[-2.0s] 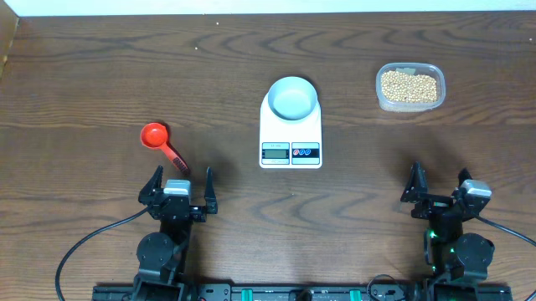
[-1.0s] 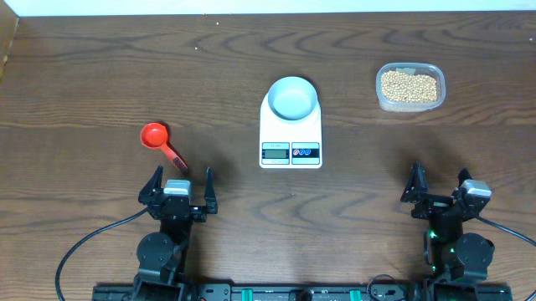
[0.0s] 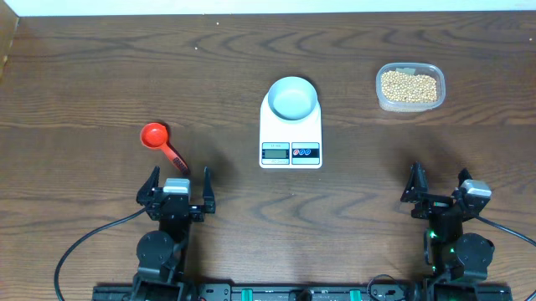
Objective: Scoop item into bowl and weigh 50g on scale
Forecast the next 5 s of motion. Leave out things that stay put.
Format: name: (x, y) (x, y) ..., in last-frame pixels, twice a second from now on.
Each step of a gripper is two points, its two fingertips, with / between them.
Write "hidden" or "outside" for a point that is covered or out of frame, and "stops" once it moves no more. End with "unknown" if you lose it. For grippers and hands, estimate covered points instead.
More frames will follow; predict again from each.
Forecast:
red measuring scoop: (162, 145) (162, 145) (162, 145) (162, 145) (162, 145) (162, 145) (162, 145) (162, 145) (162, 142) (171, 119) (180, 96)
robot's left gripper: (160, 163)/(206, 168) (154, 135)/(203, 142) (171, 90)/(216, 103) (149, 85)/(184, 88) (132, 105)/(168, 99) (132, 129)/(155, 123) (141, 138)/(153, 135) (141, 132)/(149, 130) (146, 133)/(147, 133) (139, 104)/(140, 103) (158, 78)/(158, 77)

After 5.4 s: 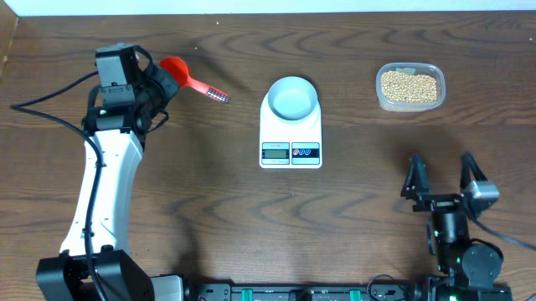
red measuring scoop: (188, 78) (201, 75) (228, 64) (254, 63) (264, 64) (271, 67) (273, 69) (274, 69) (275, 70) (277, 69) (345, 66)
robot's left gripper: (168, 75)/(169, 74) (179, 73)/(180, 72) (211, 58)/(212, 57) (240, 64)/(241, 63) (246, 65)/(246, 64) (255, 69)/(255, 68) (255, 71)/(255, 69) (257, 70)/(257, 69) (257, 71)/(258, 70) (251, 78)/(264, 62) (238, 77)/(267, 65)
robot's right gripper: (414, 155)/(461, 153) (391, 93)/(432, 74) (315, 61)/(334, 42) (286, 74)/(298, 61) (277, 79)/(283, 74) (279, 76)/(282, 74) (279, 76)/(282, 74) (279, 77)/(282, 75) (279, 76)/(283, 74) (282, 74)/(282, 74) (349, 70)/(349, 70)

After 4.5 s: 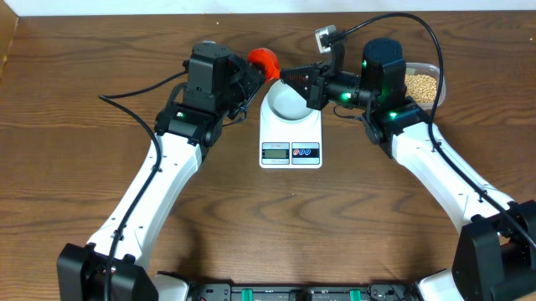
red measuring scoop: (277, 69) (345, 66) (391, 71) (413, 69) (430, 68) (430, 71) stops
robot's left gripper: (251, 78)/(264, 62) (238, 77)/(267, 65) (232, 80)/(264, 74) (246, 113)/(264, 112) (277, 128)/(278, 128) (292, 140)/(294, 141) (298, 144)/(316, 154) (300, 143)/(320, 155) stops
robot's right gripper: (282, 74)/(282, 74) (349, 70)/(349, 70) (395, 66)/(395, 66) (406, 69)/(406, 69) (427, 71)/(427, 71) (427, 72)/(427, 72) (427, 73)/(427, 73) stops

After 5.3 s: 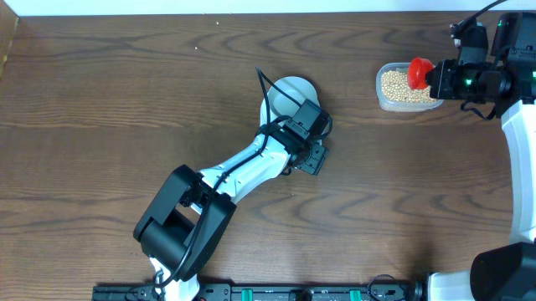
red measuring scoop: (431, 75) (431, 76) (431, 76) (431, 76) (431, 75) (431, 74) (431, 73) (431, 71) (430, 71) (430, 72) (441, 64)
robot's left gripper: (301, 147)/(321, 158) (302, 148)/(322, 159) (302, 148)/(322, 159) (301, 148)/(321, 160) (302, 148)/(322, 159) (308, 134)/(329, 147) (299, 114)/(323, 127) (263, 115)/(286, 128) (252, 114)/(283, 139) stops
robot's right gripper: (428, 77)/(428, 77) (428, 77)/(428, 77) (427, 78)/(427, 78) (427, 78)/(427, 78) (427, 77)/(427, 77) (428, 75)/(428, 75) (428, 75)/(428, 75) (427, 74)/(427, 74) (427, 72)/(427, 72) (427, 75)/(427, 75) (436, 66)/(436, 66)

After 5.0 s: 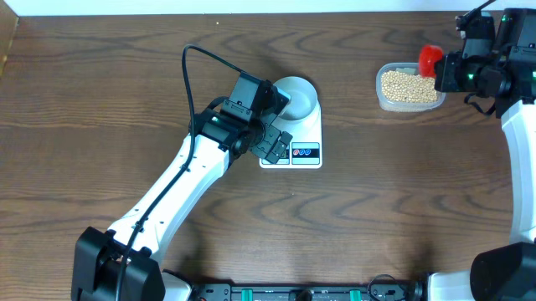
red measuring scoop: (441, 64) (431, 77) (424, 85) (420, 86) (416, 87) (419, 87) (431, 85) (443, 81) (438, 73) (387, 64) (333, 60)
robot's right gripper: (436, 66)/(436, 66) (436, 76)/(436, 76) (413, 87)/(413, 87) (418, 88)/(418, 88) (413, 90)/(413, 90) (417, 92)/(417, 92) (434, 89)/(434, 89) (453, 85)/(453, 85) (455, 78)/(455, 78) (392, 64)/(392, 64) (337, 62)/(337, 62)

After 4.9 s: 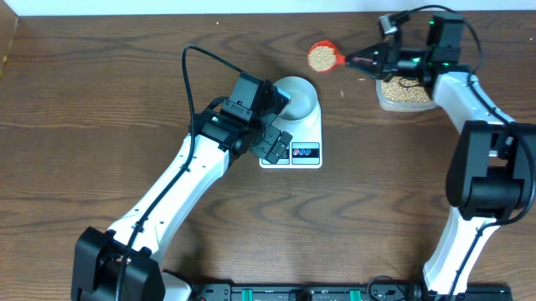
red measuring scoop: (336, 59) (322, 68) (309, 79) (306, 85) (303, 90) stops
robot's right gripper: (343, 60)/(343, 60) (331, 68)/(331, 68) (315, 80)/(315, 80) (317, 84)/(317, 84) (301, 92)/(301, 92) (305, 94)/(305, 94) stops

